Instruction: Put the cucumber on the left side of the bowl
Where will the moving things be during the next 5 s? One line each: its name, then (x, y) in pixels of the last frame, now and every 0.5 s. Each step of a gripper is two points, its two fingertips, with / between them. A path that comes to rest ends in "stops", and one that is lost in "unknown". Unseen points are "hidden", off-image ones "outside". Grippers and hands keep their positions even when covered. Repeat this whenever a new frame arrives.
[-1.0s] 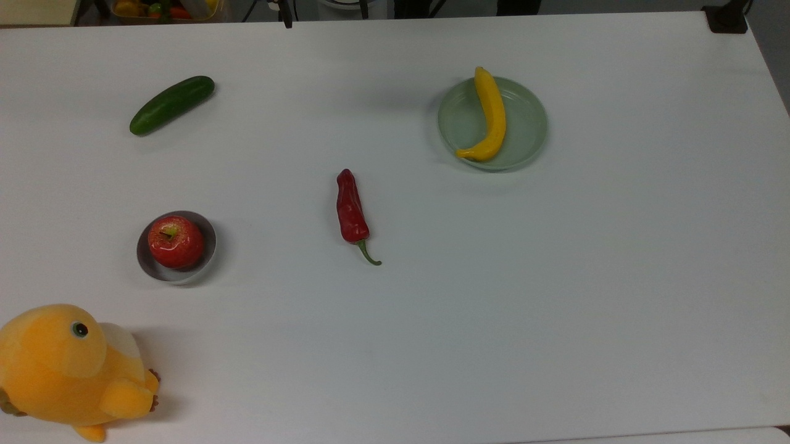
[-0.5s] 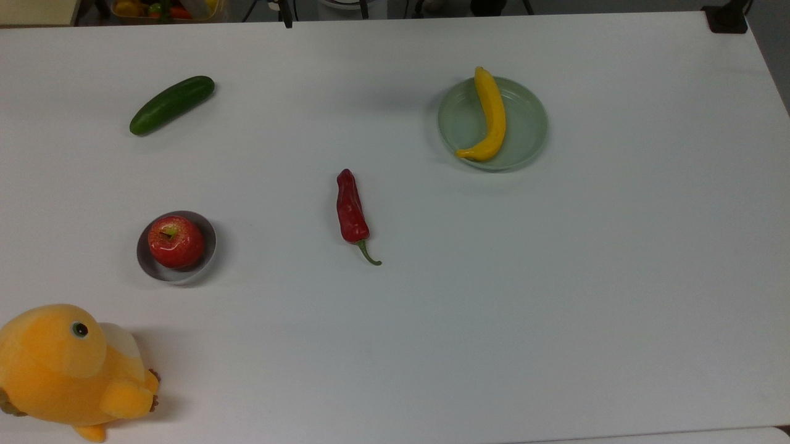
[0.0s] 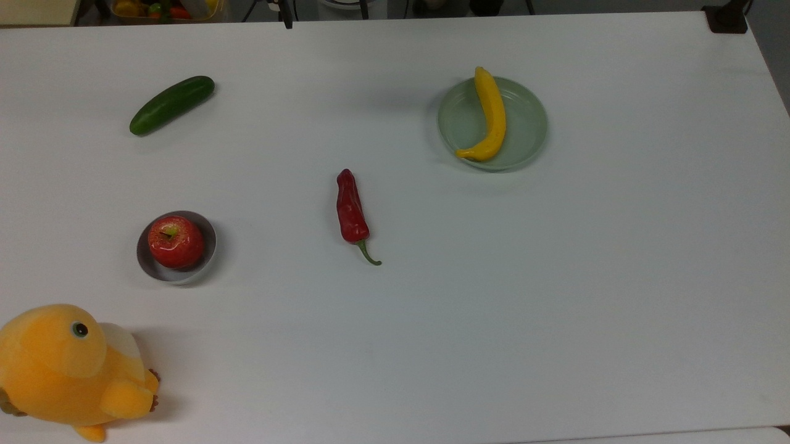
gripper: (293, 25)/(362, 16) (293, 26)/(362, 17) (283, 32)/(350, 14) (277, 36)/(342, 15) (275, 37)/(340, 16) (281, 48)/(344, 26) (293, 53)/(355, 32) (218, 46)/(282, 38) (152, 31)/(208, 35) (144, 59)/(190, 73) (152, 82)/(194, 99)

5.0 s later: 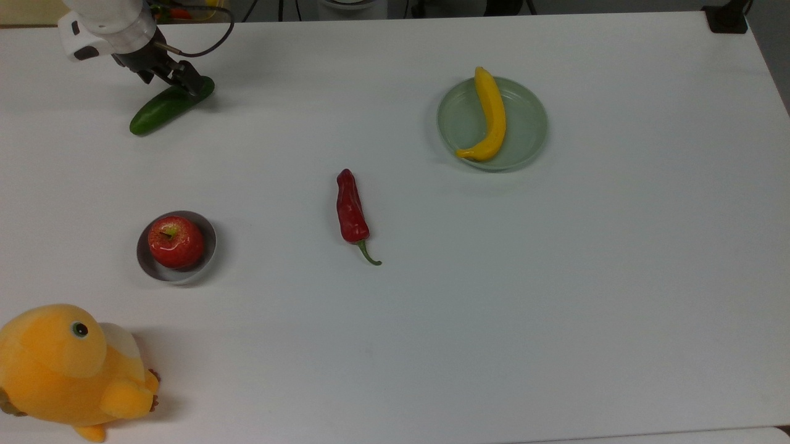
green cucumber: (172, 105) (172, 105) (175, 108) (191, 121) (218, 160) (236, 195) (236, 216) (237, 222) stops
gripper: (152, 81)/(194, 98) (157, 89)/(194, 104) (167, 97)/(187, 105) (184, 112)/(207, 118) (229, 150)/(256, 149) (222, 196)/(249, 193) (222, 216)/(248, 212) (209, 215)/(256, 209) (197, 207)/(256, 202) (195, 122)/(262, 120) outside

